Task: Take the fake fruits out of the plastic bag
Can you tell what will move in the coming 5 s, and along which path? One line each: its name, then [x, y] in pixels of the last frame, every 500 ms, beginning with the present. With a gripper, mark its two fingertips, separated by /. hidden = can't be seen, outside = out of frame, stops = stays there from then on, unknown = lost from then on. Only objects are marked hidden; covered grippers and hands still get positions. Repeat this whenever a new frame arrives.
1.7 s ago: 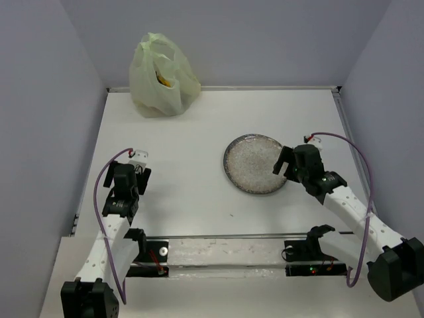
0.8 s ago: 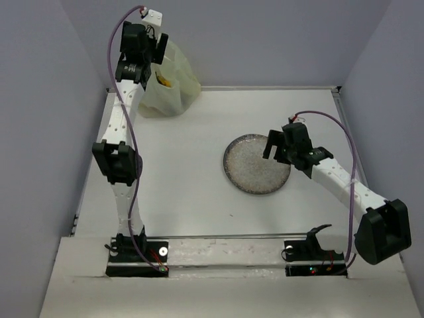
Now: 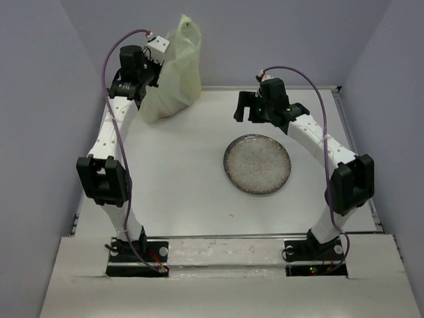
pale green plastic bag: [172, 76] [173, 118] [176, 151] [181, 162] [184, 163] [183, 160] [180, 163] [176, 161] [174, 157] stops
red berry bunch with green leaves: hidden hidden [167, 161] [172, 170] [172, 173] [170, 166] [171, 165] [168, 164] [169, 158] [177, 148] [180, 146]
dark red grape bunch: hidden hidden hidden [189, 165] [189, 168] [191, 161] [192, 159] [192, 156] hidden hidden hidden
yellow banana bunch: hidden hidden [166, 150] hidden hidden [174, 153] [174, 155] [168, 155] [161, 150] [165, 143] [165, 143]
robot's left gripper: [157, 69]/[157, 69] [156, 123]/[156, 123] [145, 143]/[145, 143] [141, 171]/[141, 171] [144, 164]/[144, 164] [150, 163]/[150, 163] [144, 163]/[144, 163] [144, 161]/[144, 161] [139, 157]/[139, 157] [140, 146]/[140, 146] [140, 148]/[140, 148]
robot's right gripper: [233, 117]/[253, 117] [197, 100]/[216, 96] [183, 120]/[187, 119] [229, 176]/[229, 176] [214, 160]/[233, 154] [183, 140]/[189, 135] [167, 157]/[178, 154] [159, 157]/[173, 153] [169, 158]/[172, 157] [176, 138]/[180, 135] [176, 137]/[180, 134]

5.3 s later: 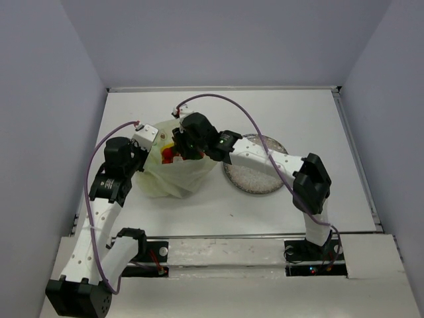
pale green plastic bag: [176, 160] [175, 160] [176, 160] [178, 160] [178, 160] [180, 168] [180, 168] [179, 168] [178, 172] [177, 181] [178, 180]
red berry bunch with green leaves: [179, 154] [179, 155] [178, 139] [183, 106] [264, 104] [253, 142] [261, 153] [266, 155] [270, 154] stops
dark red grape bunch: hidden hidden hidden [187, 165] [189, 167] [187, 170] [186, 170] [186, 170] [185, 174] [182, 187] [184, 186]
yellow banana bunch: [168, 151] [167, 150] [166, 156] [162, 168] [163, 169] [166, 172] [166, 174] [166, 174] [165, 176] [162, 183] [163, 185]
round yellow-orange citrus fruit: hidden hidden hidden [168, 160] [168, 161] [170, 163] [170, 162] [170, 162] [170, 166] [172, 175] hidden
robot's left gripper: [141, 150]/[141, 150] [141, 152]/[141, 152] [141, 152]/[141, 152] [141, 152]/[141, 152] [143, 151]/[143, 151] [145, 171]/[145, 171] [144, 174]/[144, 174] [143, 171]/[143, 171] [141, 171]/[141, 171] [138, 171]/[138, 171] [143, 172]/[143, 172]
robot's right gripper: [176, 148]/[182, 145] [181, 148]/[181, 148] [180, 128]/[180, 128] [186, 72]/[186, 72] [267, 95]/[267, 95] [265, 140]/[265, 140] [252, 154]/[268, 154] [217, 119]/[243, 112] [178, 165]/[178, 165] [198, 205]/[198, 205] [171, 174]/[186, 164]

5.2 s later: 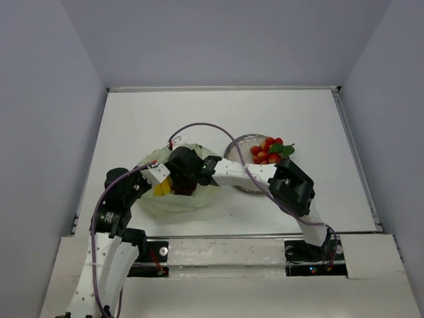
pale green plastic bag: [178, 180] [178, 181] [179, 180] [178, 174] [176, 167] [176, 167] [175, 167] [175, 167] [175, 167] [175, 174] [175, 177]
dark red grape bunch: [184, 186] [186, 186] [185, 180] [191, 142] [199, 93] [229, 128] [244, 160] stops
yellow banana bunch: [163, 185] [166, 184] [165, 180] [166, 174] [168, 169] [169, 170] [169, 170] [169, 170] [169, 170] [169, 171] [171, 174]
robot's left gripper: [143, 173]/[143, 173] [144, 173]/[144, 173] [143, 172]/[143, 172] [140, 164]/[140, 164] [139, 163]/[139, 163] [138, 162]/[138, 162] [138, 162]/[138, 162] [138, 162]/[138, 162] [137, 163]/[137, 163] [137, 165]/[137, 165] [140, 180]/[142, 182]
robot's right gripper: [175, 179]/[190, 170] [178, 185]/[194, 174] [184, 175]/[186, 174] [173, 136]/[175, 135] [196, 80]/[199, 79] [245, 105]/[248, 105] [238, 154]/[249, 151] [220, 128]/[241, 122] [161, 136]/[167, 130] [179, 175]/[182, 173] [188, 207]/[199, 195]

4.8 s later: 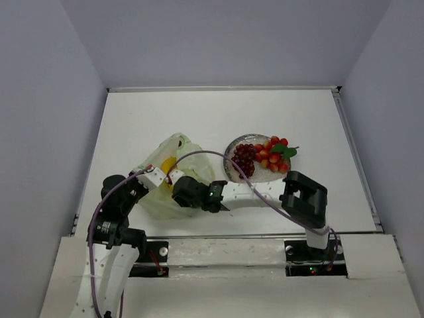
pale green plastic bag: [175, 178] [174, 176] [174, 172] [174, 170] [175, 168] [182, 173] [183, 173] [181, 173] [183, 183] stops
yellow banana bunch: [170, 172] [173, 176] [176, 174] [178, 171] [183, 168] [197, 168] [198, 168] [198, 169] [195, 175] [195, 175] [199, 184]
robot's right gripper: [185, 207]/[190, 201] [174, 186]/[189, 174] [170, 169]/[184, 161] [178, 169]/[188, 163] [177, 167]/[182, 165] [191, 169]/[192, 168] [176, 160]/[176, 160] [197, 174]/[197, 174] [216, 204]/[216, 204] [187, 189]/[199, 181] [184, 176]/[195, 170]

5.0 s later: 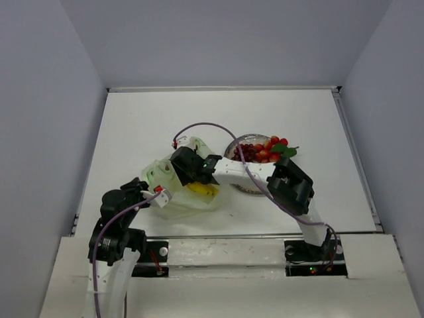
pale green plastic bag: [183, 180] [184, 181] [183, 178] [183, 174] [184, 170] [184, 170] [184, 170] [184, 170] [185, 171] [186, 172] [187, 173]
yellow banana bunch: [199, 184] [199, 184] [188, 168] [182, 154] [241, 104] [262, 159] [262, 159] [263, 157] stops
robot's left gripper: [138, 178]/[142, 183] [138, 176]/[142, 182] [136, 172]/[140, 177] [133, 162]/[135, 163] [132, 161]/[133, 162] [132, 161]/[133, 162] [131, 161]/[133, 163] [134, 161]/[135, 163] [135, 162]/[137, 163] [136, 164]/[141, 169] [140, 169]/[146, 175]
robot's right gripper: [184, 176]/[195, 170] [186, 181]/[195, 175] [179, 183]/[189, 174] [165, 166]/[174, 157] [220, 104]/[230, 102] [245, 155]/[256, 155] [243, 158]/[258, 157] [244, 137]/[262, 135] [200, 128]/[212, 121] [185, 175]/[193, 169] [192, 175]/[207, 164]

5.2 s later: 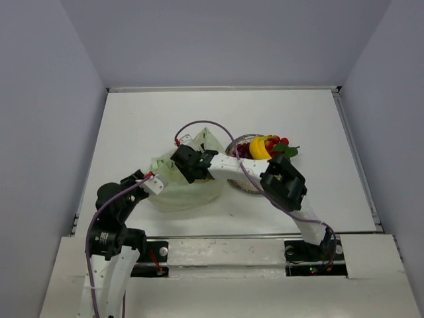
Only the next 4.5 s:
pale green plastic bag: [187, 174] [187, 171] [184, 170] [181, 169] [181, 168] [181, 168] [181, 168] [181, 168] [182, 173] [186, 183]
round yellow-orange citrus fruit: [205, 174] [203, 168] [194, 154] [214, 127] [257, 141] [262, 179] stops
robot's left gripper: [141, 169]/[146, 175] [140, 170]/[146, 175] [137, 166]/[141, 169] [132, 163]/[136, 165] [133, 162]/[137, 165] [138, 164]/[143, 167] [139, 164]/[143, 168] [139, 164]/[144, 168] [136, 167]/[142, 171] [133, 175]/[138, 179]
robot's right gripper: [194, 173]/[211, 162] [199, 169]/[212, 163] [183, 162]/[196, 154] [166, 133]/[180, 126] [250, 152]/[266, 154] [254, 176]/[269, 179] [250, 174]/[271, 177] [204, 110]/[225, 104] [196, 186]/[196, 186] [219, 213]/[219, 213]

